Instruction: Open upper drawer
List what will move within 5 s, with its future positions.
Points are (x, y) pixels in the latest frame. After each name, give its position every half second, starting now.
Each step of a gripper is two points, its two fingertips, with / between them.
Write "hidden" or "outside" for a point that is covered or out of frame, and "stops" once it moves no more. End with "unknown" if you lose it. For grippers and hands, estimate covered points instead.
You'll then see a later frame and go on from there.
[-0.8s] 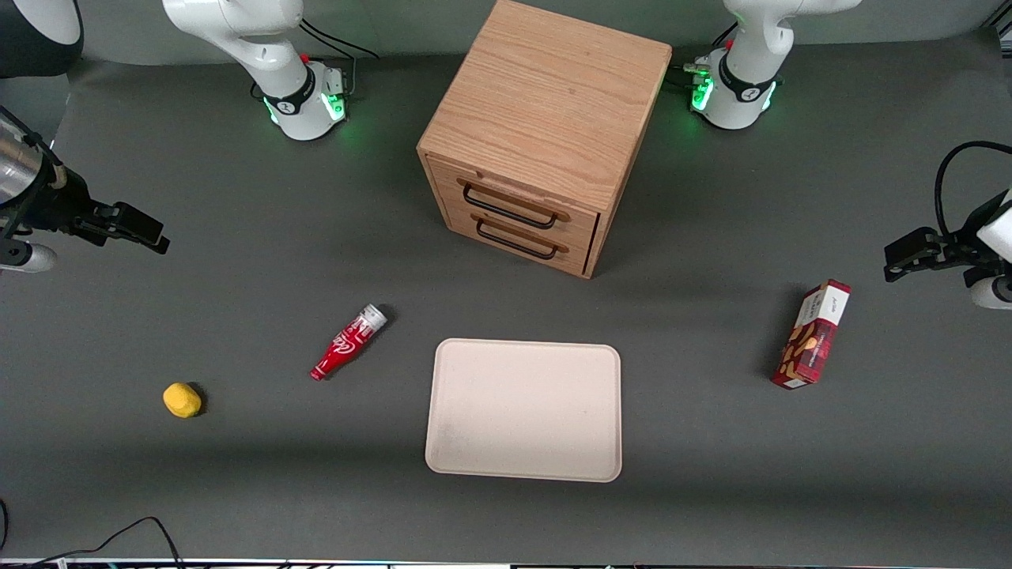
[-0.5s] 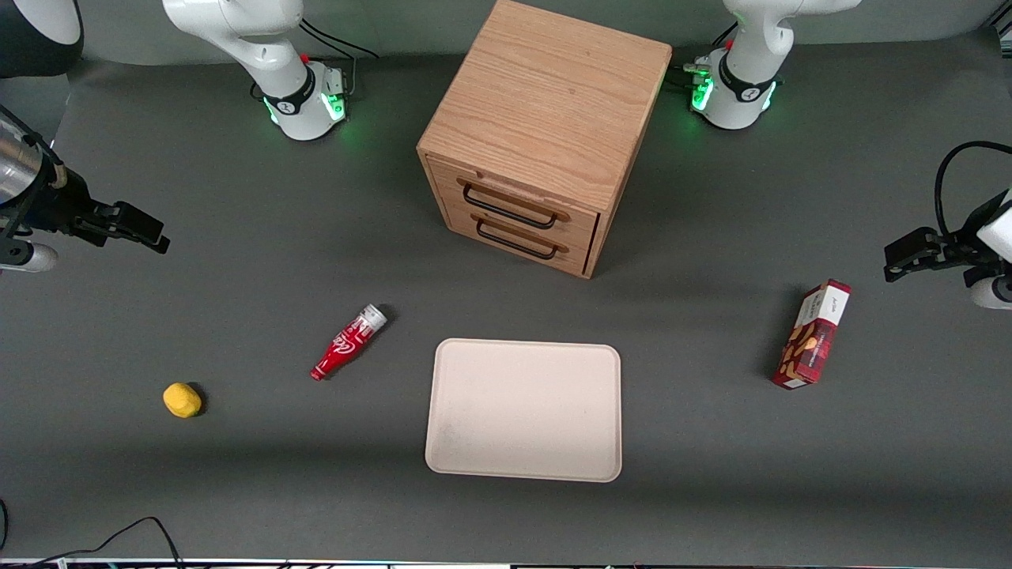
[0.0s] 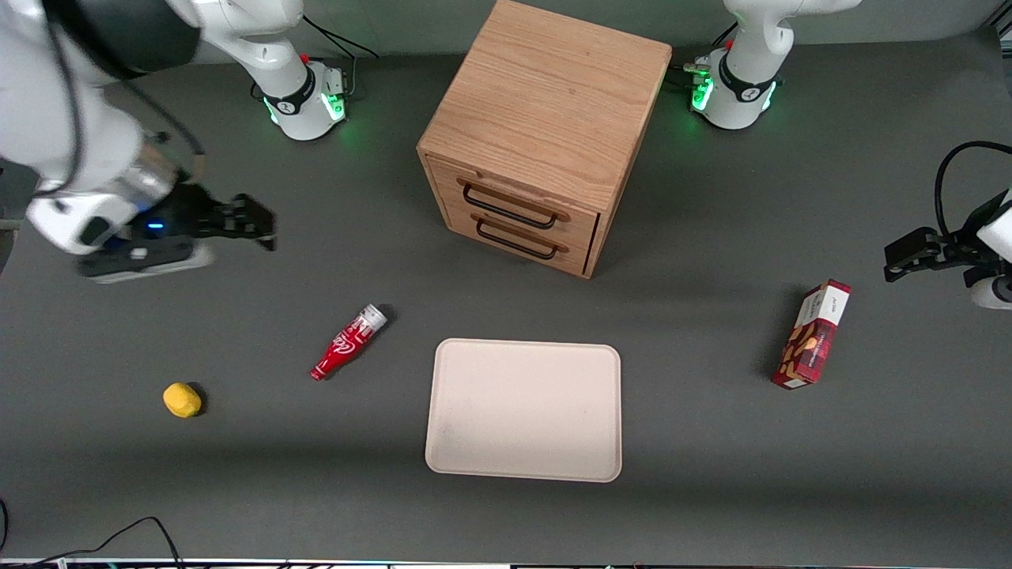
wooden upper drawer with black handle: (541, 139) (541, 139) (541, 139) (541, 139) (541, 139) (541, 139) (541, 139) (532, 160) (517, 195) (502, 231) (489, 261)
gripper: (204, 256)/(265, 246) (370, 246)/(422, 214) (466, 230)/(506, 191) (481, 255)/(512, 213) (487, 258)/(513, 215) (489, 257)/(513, 214) (489, 258)/(510, 214) (480, 279)/(500, 234) (457, 314)/(478, 268) (431, 358)/(454, 310) (409, 390)/(436, 342)

